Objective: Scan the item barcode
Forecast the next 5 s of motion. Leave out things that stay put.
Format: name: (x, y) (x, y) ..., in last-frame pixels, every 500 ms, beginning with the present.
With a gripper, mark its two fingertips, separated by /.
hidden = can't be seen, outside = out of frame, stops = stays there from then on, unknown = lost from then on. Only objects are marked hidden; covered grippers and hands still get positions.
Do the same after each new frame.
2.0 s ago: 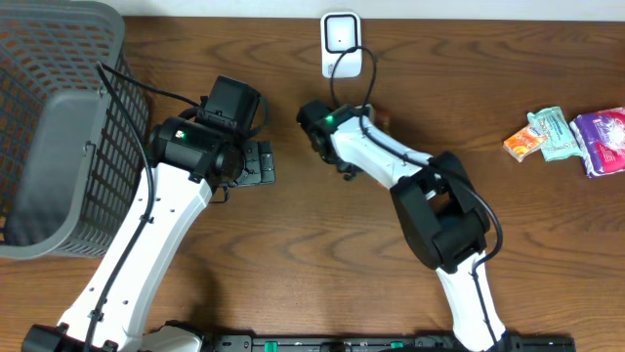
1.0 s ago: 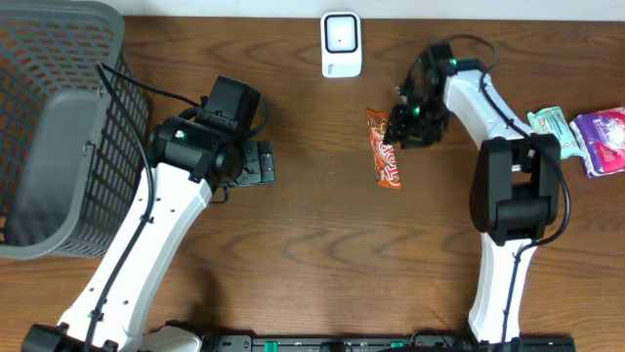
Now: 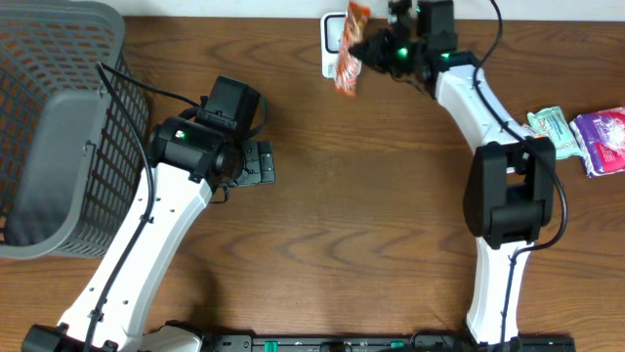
red-orange candy bar: (351, 49) (343, 35) (469, 56) (528, 131) (539, 172) (531, 179) stops
robot's right gripper: (349, 47)/(349, 47) (345, 26)/(345, 26) (468, 52)/(468, 52) (571, 110)/(580, 116) (561, 110)/(605, 138) (552, 117)/(606, 149) (478, 220)/(530, 242) (470, 242)/(517, 273) (460, 209)/(505, 226) (429, 204)/(476, 183) (430, 205)/(476, 189)

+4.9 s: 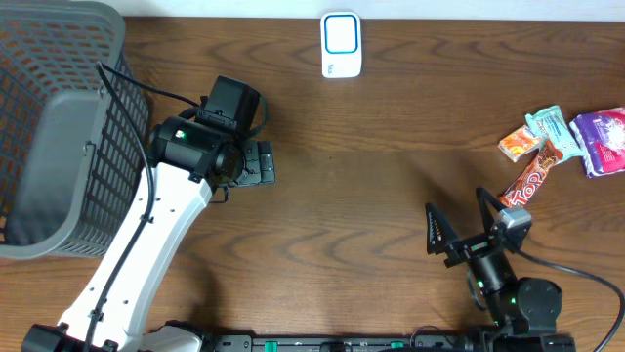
robot's left gripper: (214, 167)/(267, 162) (214, 167)/(267, 162) (214, 167)/(267, 162) (214, 167)/(267, 162) (214, 167)/(267, 162) (214, 167)/(267, 162) (214, 167)/(267, 162) (213, 170)/(266, 165) (212, 213)/(261, 215) (198, 213)/(244, 217) (187, 204)/(236, 212)
robot's right gripper: (429, 204)/(475, 189) (439, 200)/(486, 192) (439, 202)/(488, 197) (443, 203)/(497, 195) stops

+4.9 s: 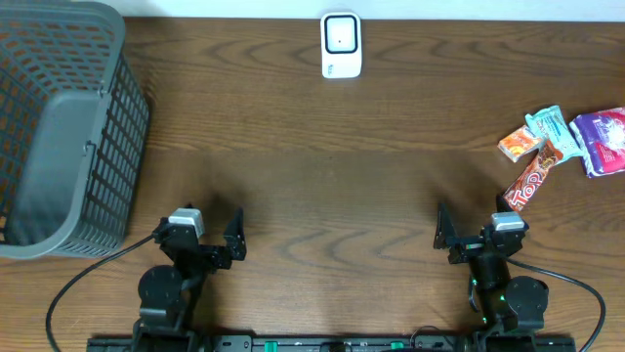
robot's left gripper: (192, 205)/(240, 213) (171, 199)/(222, 204) (167, 199)/(221, 206) stops

